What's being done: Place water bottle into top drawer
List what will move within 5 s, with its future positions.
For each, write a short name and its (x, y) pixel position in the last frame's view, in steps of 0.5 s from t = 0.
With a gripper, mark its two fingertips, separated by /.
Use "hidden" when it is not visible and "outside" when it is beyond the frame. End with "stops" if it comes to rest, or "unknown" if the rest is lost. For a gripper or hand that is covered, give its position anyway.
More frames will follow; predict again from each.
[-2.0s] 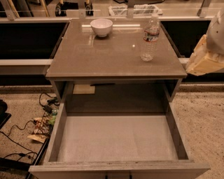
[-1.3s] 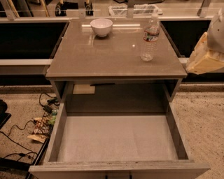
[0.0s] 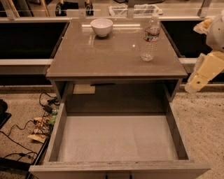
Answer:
clear plastic water bottle: (151, 38) (151, 38) (151, 38) (151, 38) (151, 38) (151, 38) (151, 38) (149, 38) (147, 37) (144, 39) (136, 45)
robot gripper: (188, 89)/(195, 29) (179, 78)/(197, 27) (166, 67)/(192, 26) (155, 58)/(185, 25) (151, 52)/(181, 23) (143, 50)/(173, 26) (134, 47)/(164, 28) (135, 44)/(160, 29) (137, 41)/(156, 31) (136, 40)/(151, 34) (128, 46)/(144, 39)

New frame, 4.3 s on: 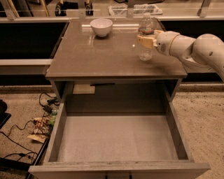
clear plastic water bottle: (146, 37) (139, 43) (132, 48) (124, 56) (117, 68) (115, 80) (113, 93) (109, 97) (106, 102) (103, 107) (103, 111)
robot gripper: (138, 38)/(154, 32) (131, 44)/(146, 37) (123, 50)/(139, 42) (115, 58)/(131, 49) (106, 72)/(125, 59) (105, 84)/(122, 71) (104, 95)/(119, 83) (101, 101)/(115, 88) (98, 106)/(110, 93) (96, 110)/(107, 97) (95, 113)/(107, 102)

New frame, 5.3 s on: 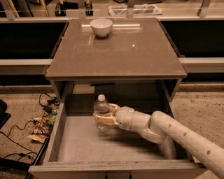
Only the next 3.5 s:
robot gripper: (94, 115)/(107, 105) (94, 115)/(107, 104) (93, 120)/(108, 102) (93, 127)/(109, 98) (95, 122)/(111, 89) (100, 112)/(114, 75) (110, 99)/(122, 57) (117, 89)/(128, 45)

